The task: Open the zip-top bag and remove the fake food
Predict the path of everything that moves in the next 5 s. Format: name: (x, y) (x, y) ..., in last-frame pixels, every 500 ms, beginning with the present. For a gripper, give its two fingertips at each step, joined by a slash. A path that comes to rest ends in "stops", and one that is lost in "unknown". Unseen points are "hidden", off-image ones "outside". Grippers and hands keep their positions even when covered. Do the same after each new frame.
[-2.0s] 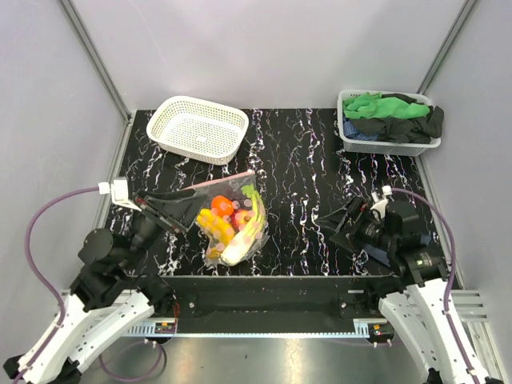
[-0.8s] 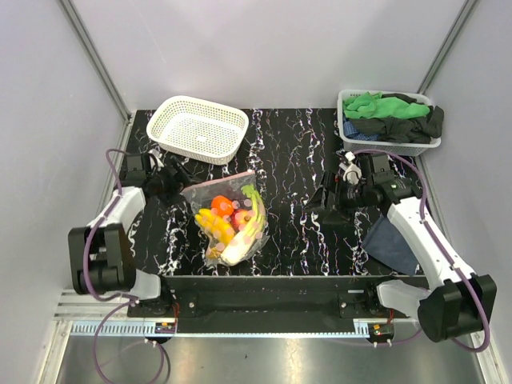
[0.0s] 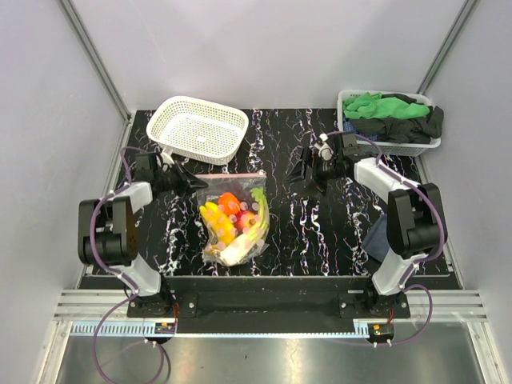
clear zip-top bag: (233, 218) (238, 213) (247, 217) (247, 219) (249, 215) (245, 219) (243, 222) (242, 225) (239, 226) (241, 226) (244, 225)
dark red grape bunch: (239, 190) (248, 190) (260, 197) (263, 202) (262, 199) (259, 204) (256, 209) (254, 213) (250, 217) stops
red toy apple: (246, 221) (245, 222) (249, 228) (249, 231) (256, 227) (253, 226) (252, 228) (250, 233) (248, 237) (250, 238) (253, 239)
yellow toy bananas: (218, 222) (222, 224) (226, 229) (225, 231) (228, 226) (223, 227) (222, 230) (220, 234) (217, 236) (219, 232) (222, 229)
toy orange: (229, 203) (241, 206) (249, 215) (250, 219) (248, 215) (241, 218) (239, 224) (237, 231) (233, 237) stops
green and white toy celery: (250, 230) (250, 232) (254, 237) (253, 241) (258, 238) (254, 238) (253, 240) (252, 242) (252, 244) (257, 244) (260, 244)
robot's left gripper: (208, 184)/(208, 184) (227, 177)/(227, 177) (242, 187)/(242, 187) (245, 191)/(245, 191) (231, 177)/(245, 183) (252, 164)/(267, 182) (261, 186)/(267, 195) (261, 197)/(261, 197) (257, 201)/(257, 201) stops
robot's right gripper: (285, 182)/(298, 194) (284, 165)/(300, 180) (285, 161)/(301, 181) (284, 184)/(289, 193) (288, 181)/(288, 181) (276, 181)/(276, 181) (273, 183)/(273, 183) (269, 173)/(288, 183) (291, 211)/(304, 200) (285, 210)/(293, 199) (279, 202)/(280, 201)

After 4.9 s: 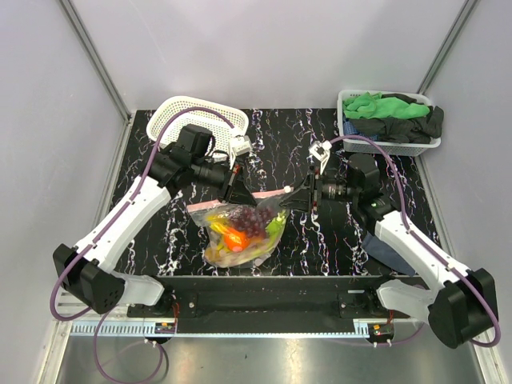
clear zip-top bag: (242, 226) (250, 224) (252, 225) (253, 225) (253, 225) (256, 224) (260, 223) (266, 218) (271, 214) stops
dark red grape bunch: (252, 219) (252, 214) (252, 213) (252, 213) (252, 213) (256, 213) (261, 211) (264, 206) (266, 202) stops
red toy apple: (251, 238) (257, 239) (259, 240) (259, 241) (260, 241) (265, 237) (270, 234) (272, 232) stops
yellow toy bananas: (219, 231) (228, 222) (233, 220) (234, 219) (234, 220) (235, 223) (239, 226) (249, 221) (258, 216) stops
toy orange: (234, 239) (236, 233) (239, 231) (239, 230) (240, 231) (244, 233) (251, 234) (255, 228) (258, 223) stops
green and white toy celery: (258, 244) (264, 243) (267, 243) (267, 243) (267, 243) (270, 242) (274, 240) (280, 235) (286, 230) stops
robot's left gripper: (257, 203)/(257, 203) (260, 187)/(263, 195) (278, 186)/(281, 192) (286, 187)/(286, 192) (290, 190)/(290, 190) (280, 189)/(280, 189) (233, 199)/(233, 199) (215, 214)/(217, 216) (226, 176)/(238, 183) (239, 170)/(254, 163) (243, 185)/(255, 162)
robot's right gripper: (279, 204)/(282, 199) (279, 202)/(279, 202) (279, 203)/(279, 203) (279, 203)/(279, 203) (279, 203)/(279, 203) (280, 200)/(280, 200) (294, 187)/(294, 187) (289, 174)/(289, 174) (293, 185)/(293, 185) stops

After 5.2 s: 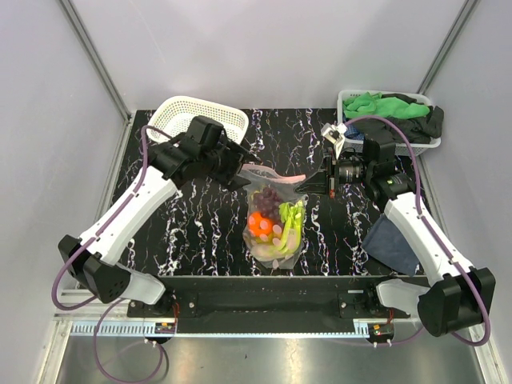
clear zip-top bag: (274, 215) (274, 217) (274, 214) (240, 187) (256, 198) (282, 202) (310, 203) (307, 214) (302, 219) (301, 220) (302, 224)
dark red grape bunch: (268, 203) (268, 204) (269, 203) (247, 178) (262, 199) (284, 202) (308, 202) (301, 215) (293, 220) (292, 223) (289, 226)
red toy apple: (274, 230) (274, 231) (275, 230) (239, 203) hidden hidden (331, 233) (325, 237) (322, 237) (319, 235) (315, 234)
yellow toy bananas: (259, 218) (260, 218) (264, 224) (225, 191) (265, 186) (294, 194) (330, 205) (325, 210) (318, 210) stops
toy orange: (259, 224) (259, 225) (258, 230) (211, 191) (248, 190) (268, 195) hidden hidden hidden hidden hidden
green and white toy celery: (286, 230) (286, 232) (288, 230) (248, 210) (245, 222) (275, 231) (305, 237) (308, 246) (306, 249) stops
robot's left gripper: (250, 180)/(259, 162) (261, 180)/(263, 176) (261, 167)/(261, 167) (246, 168)/(246, 168) (255, 172)/(255, 172) (266, 174)/(266, 174) (292, 170)/(292, 170) (270, 201)/(273, 201) (273, 189)/(275, 190) (282, 209)/(288, 209) (280, 226)/(291, 226)
robot's right gripper: (294, 189)/(294, 189) (293, 192)/(293, 192) (292, 192)/(296, 189) (292, 173)/(301, 172) (270, 182)/(287, 182) (291, 210)/(291, 210) (317, 197)/(317, 197) (305, 215)/(305, 215) (297, 210)/(297, 210) (293, 208)/(293, 208) (283, 211)/(283, 211)

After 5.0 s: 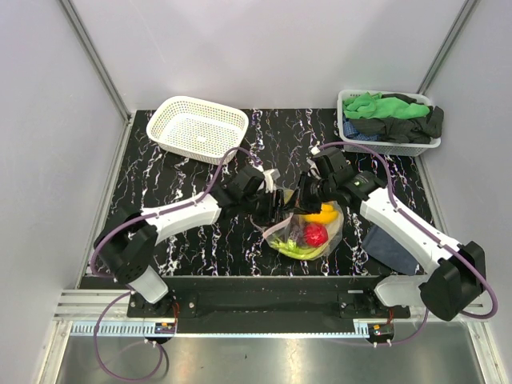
dark red grape bunch: (289, 226) (291, 227) (289, 233) (281, 226) (266, 192) (235, 134) (209, 130) (205, 142) (205, 138) stops
red toy apple: (315, 234) (318, 234) (322, 236) (325, 239) (320, 238) (310, 234) (309, 231) (308, 232) (306, 232) (301, 231) (299, 231)
green and white toy celery: (305, 249) (308, 250) (312, 253) (315, 257) (316, 254) (317, 248) (315, 245) (315, 246) (314, 246) (308, 246) (308, 246)
robot's left gripper: (280, 226)/(291, 226) (288, 232)/(293, 231) (288, 228)/(288, 228) (278, 220)/(278, 220) (268, 185)/(269, 185) (228, 119)/(228, 119) (205, 118)/(208, 116) (203, 132)/(214, 126) (266, 197)/(268, 197) (278, 212)/(280, 212) (278, 213)/(280, 213)
robot's right gripper: (283, 211)/(283, 211) (284, 214)/(284, 214) (290, 220)/(290, 220) (299, 230)/(299, 230) (299, 227)/(299, 227) (295, 219)/(295, 219) (291, 214)/(291, 214) (289, 216)/(289, 216) (290, 215)/(290, 215) (281, 213)/(281, 213) (281, 214)/(281, 214)

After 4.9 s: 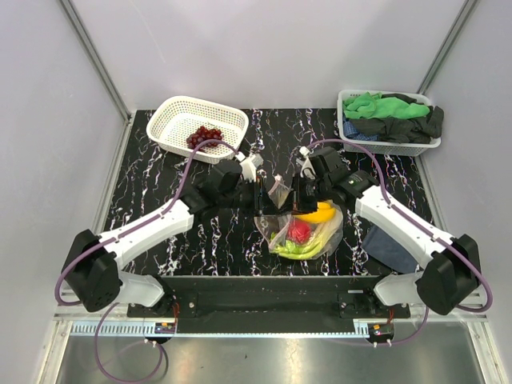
clear zip-top bag: (299, 222) (301, 222) (284, 226) (284, 229) (285, 237) (287, 240) (283, 242) (278, 238) (284, 233) (287, 234) (291, 234)
red toy apple: (298, 231) (301, 232) (278, 234) (277, 239) (275, 246) (272, 247) (267, 243) (267, 228) (270, 214) (255, 196) (231, 155)
yellow toy bananas: (312, 212) (314, 213) (296, 219) (294, 220) (296, 225) (297, 228) (291, 227) (288, 224) (296, 224) stops
green and white toy celery: (307, 246) (309, 246) (288, 250) (287, 250) (291, 255) (294, 256) (288, 259) (281, 254) (289, 252) (295, 253) (300, 253)
robot's left gripper: (278, 213)/(280, 213) (279, 214)/(281, 214) (271, 211)/(274, 211) (270, 227)/(281, 228) (263, 239)/(283, 243) (270, 245)/(282, 247) (264, 234)/(278, 239) (260, 221)/(274, 226) (265, 214)/(282, 208) (256, 204)/(270, 198) (219, 149)/(233, 139)
robot's right gripper: (279, 213)/(279, 213) (282, 214)/(282, 214) (270, 212)/(270, 212) (264, 208)/(264, 208) (270, 223)/(270, 223) (275, 232)/(275, 232) (284, 238)/(284, 238) (286, 238)/(286, 238) (281, 225)/(281, 225) (285, 231)/(285, 231) (290, 231)/(290, 231)

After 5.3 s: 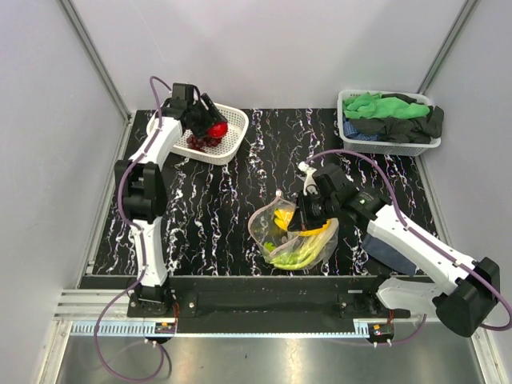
clear zip-top bag: (293, 234) (293, 233) (292, 234) (293, 239) (295, 248) (298, 251) (295, 245) (289, 235) (291, 229) stops
red toy apple: (217, 128) (225, 139) stops
yellow toy bananas: (301, 222) (302, 223) (303, 224) (302, 226) (298, 231) (301, 234) (300, 232) (300, 226) stops
toy orange: hidden hidden hidden hidden hidden (301, 221) (303, 218) (305, 216) (306, 213) (307, 210) (302, 210)
green and white toy celery: (302, 253) (303, 252) (303, 253) (303, 257) (306, 265) (307, 268) (303, 262) (298, 251) (301, 246) stops
robot's left gripper: (213, 132)/(225, 121) (211, 142)/(229, 131) (232, 172)/(241, 170) (259, 224)/(264, 225) (275, 253)/(279, 255) (276, 266)/(286, 273) (268, 251)/(278, 255) (254, 242)/(270, 243) (267, 231)/(280, 232) (268, 227)/(281, 225) (273, 225)/(285, 220)
robot's right gripper: (289, 228)/(289, 228) (288, 228)/(288, 228) (283, 229)/(283, 229) (273, 232)/(273, 232) (281, 251)/(281, 251) (284, 256)/(284, 256) (275, 241)/(275, 241) (260, 226)/(265, 228) (290, 200)/(308, 209) (322, 206)/(323, 207) (314, 216)/(314, 216)

